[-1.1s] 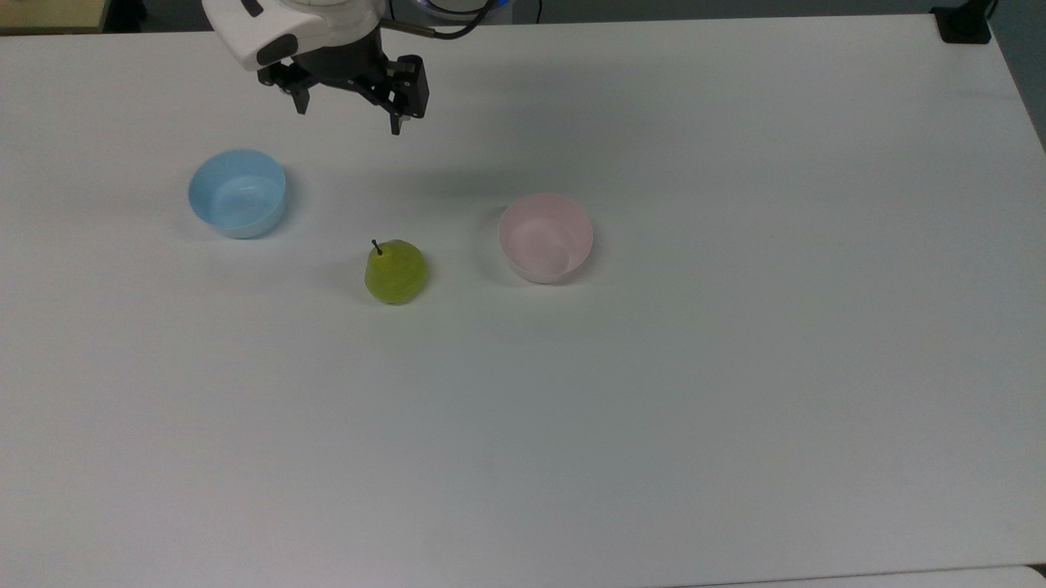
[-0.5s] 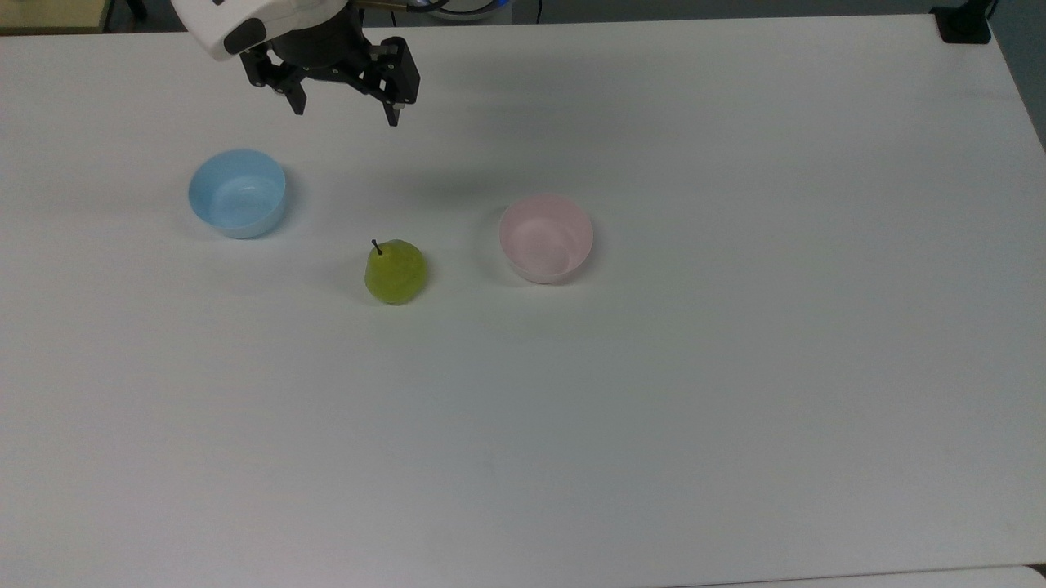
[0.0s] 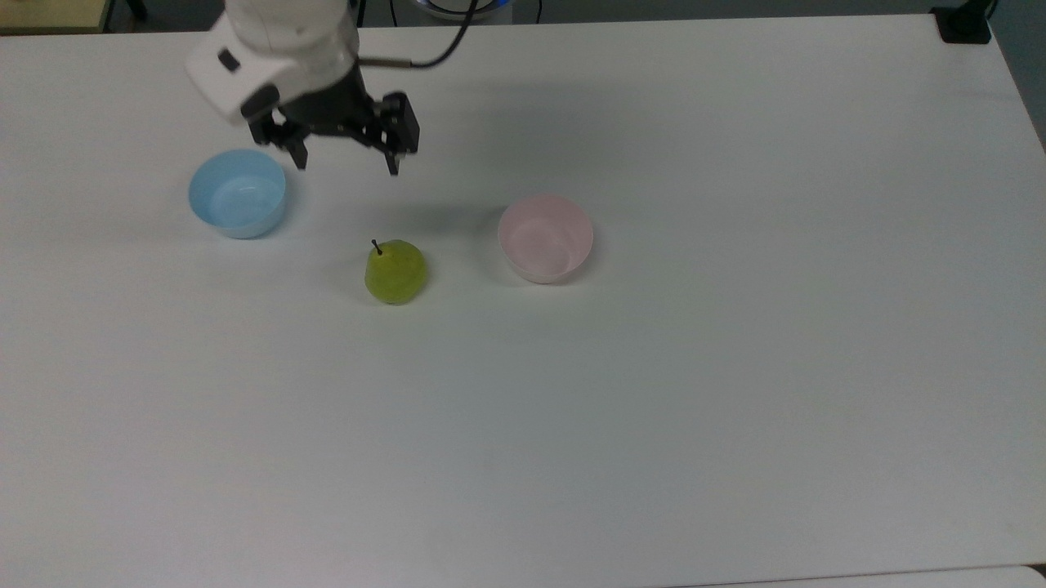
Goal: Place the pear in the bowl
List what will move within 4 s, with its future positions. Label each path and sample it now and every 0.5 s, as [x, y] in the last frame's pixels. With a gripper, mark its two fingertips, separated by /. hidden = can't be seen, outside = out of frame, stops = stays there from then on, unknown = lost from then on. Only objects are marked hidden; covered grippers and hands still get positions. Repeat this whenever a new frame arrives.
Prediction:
green pear: [395, 271] [394, 271] [389, 273] [401, 263] [462, 228] [556, 221] [549, 227] [541, 236] [541, 237]
gripper: [305, 163]/[390, 168] [352, 260]/[428, 260] [356, 273]/[411, 270] [356, 267]/[410, 265] [440, 229]/[497, 222] [534, 224]/[586, 215] [525, 228]/[580, 218] [515, 222]/[587, 215] [384, 114]/[471, 121]

